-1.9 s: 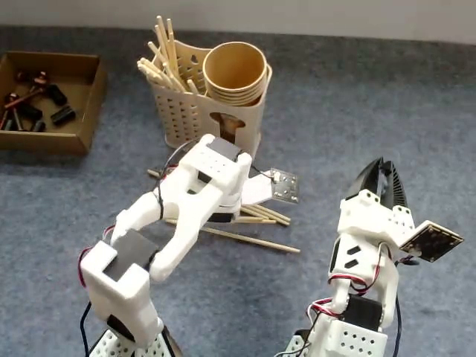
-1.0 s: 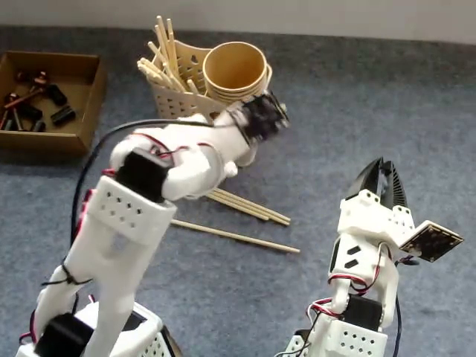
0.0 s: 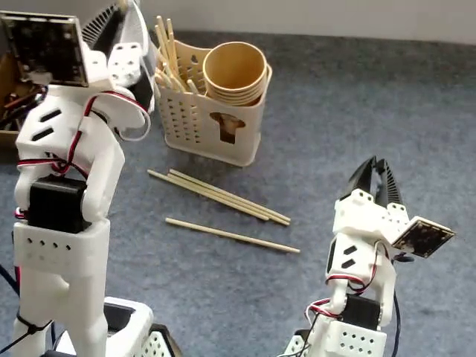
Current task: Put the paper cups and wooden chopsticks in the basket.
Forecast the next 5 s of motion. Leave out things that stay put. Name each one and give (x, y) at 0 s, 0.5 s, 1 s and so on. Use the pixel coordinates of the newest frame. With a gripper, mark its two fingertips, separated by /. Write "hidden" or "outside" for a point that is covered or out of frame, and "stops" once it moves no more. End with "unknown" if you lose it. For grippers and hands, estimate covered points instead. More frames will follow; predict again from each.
wooden chopstick: (121, 10) hidden hidden (169, 76) (170, 91) stops
left gripper: (118, 5)/(124, 4) outside (155, 10)/(161, 10) (154, 52)/(168, 52) (120, 63)/(143, 64) (86, 117)/(105, 117) (83, 177)/(99, 176) (87, 203)/(101, 202) (83, 207)/(96, 205) (79, 208)/(92, 206) (77, 209)/(90, 207)
right gripper: (375, 156)/(384, 159) (370, 155)/(379, 158) (370, 155)/(379, 158) (370, 155)/(379, 158) (362, 155)/(371, 156) (357, 154)/(366, 155) (347, 154)/(356, 155) (312, 174)/(321, 173) (276, 201)/(289, 199) (243, 215)/(255, 209) (218, 228)/(229, 218)

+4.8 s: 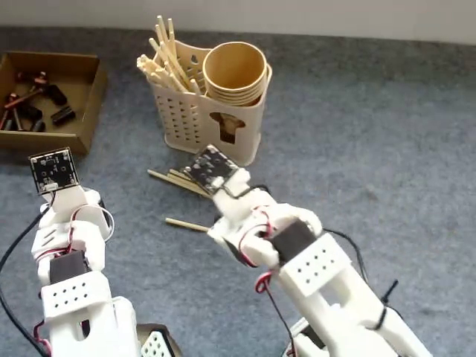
wooden chopstick: (233, 236) (233, 236) (233, 236) (234, 235) (234, 234) (234, 235) (234, 237) (232, 238) (228, 223) (221, 184) (209, 137)
right gripper: (223, 221)/(235, 213) (211, 238)/(220, 227) (211, 239)/(219, 227) (215, 235)/(222, 225) (219, 234)/(226, 224) (220, 235)/(227, 225) (221, 236)/(226, 229) (221, 234)/(225, 230) (217, 215)/(222, 211) (210, 172)/(217, 168) (200, 125)/(210, 121)

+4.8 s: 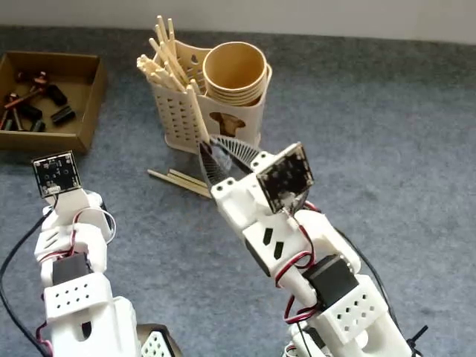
wooden chopstick: (210, 153) (206, 112) (184, 57) (182, 67) (179, 77) (177, 88) (176, 93) stops
right gripper: (202, 142)/(210, 137) (199, 100)/(210, 97) (177, 42)/(189, 39) (172, 37)/(185, 31) (167, 32)/(181, 24) (161, 27)/(177, 17) (173, 86)/(183, 81) (186, 137)/(194, 134) (209, 189)/(216, 185) (224, 215)/(233, 208) (224, 213)/(233, 204)

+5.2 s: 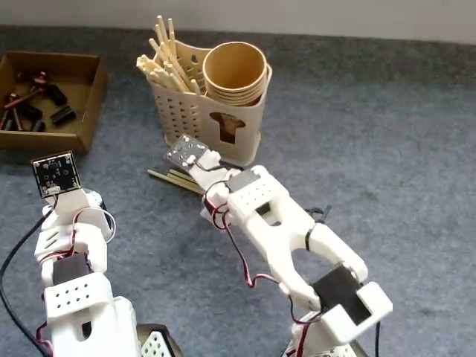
wooden chopstick: (207, 195) (200, 208) (205, 213) (207, 213) (206, 213) (210, 211) (209, 195) (201, 150) (191, 106) (181, 53) (173, 38)
wooden chopstick: (228, 199) (218, 210) stops
right gripper: (222, 211)/(231, 201) (219, 218)/(227, 207) (221, 222)/(230, 211) (223, 222)/(231, 212) (223, 222)/(229, 214) (224, 222)/(228, 216) (223, 211)/(228, 207) (214, 183)/(221, 179) (200, 142)/(209, 138) (181, 83)/(192, 78) (171, 62)/(182, 57)

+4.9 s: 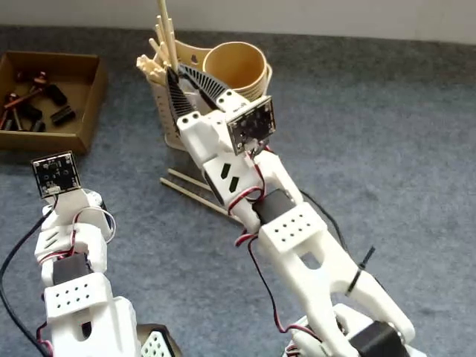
wooden chopstick: (170, 43) (187, 19) (181, 48) (175, 77) (175, 85) stops
right gripper: (168, 68)/(179, 63) (183, 36)/(193, 31) (175, 50)/(189, 42) (167, 63)/(186, 53) (167, 92)/(178, 87) (185, 146)/(194, 142) (200, 188)/(209, 183) (208, 203)/(216, 196) (213, 213)/(222, 204) (216, 220)/(222, 214) (215, 219)/(220, 214)

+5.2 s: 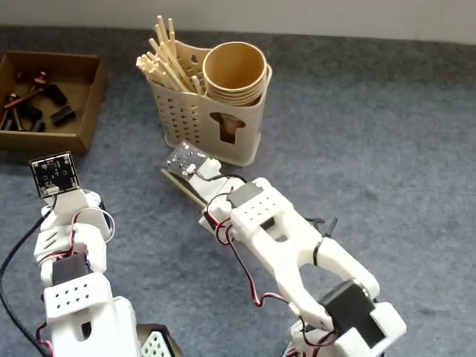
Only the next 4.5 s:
wooden chopstick: (212, 212) (208, 194) (204, 167) (195, 131) (185, 85) (183, 48) (181, 29) (169, 33) (170, 51) (178, 79)
right gripper: (215, 218)/(219, 213) (212, 204)/(217, 200) (208, 184)/(215, 180) (199, 152)/(208, 148) (186, 109)/(197, 104) (179, 68)/(192, 64) (175, 36)/(186, 33) (163, 32)/(174, 28) (160, 38)/(174, 32) (161, 41)/(178, 31)

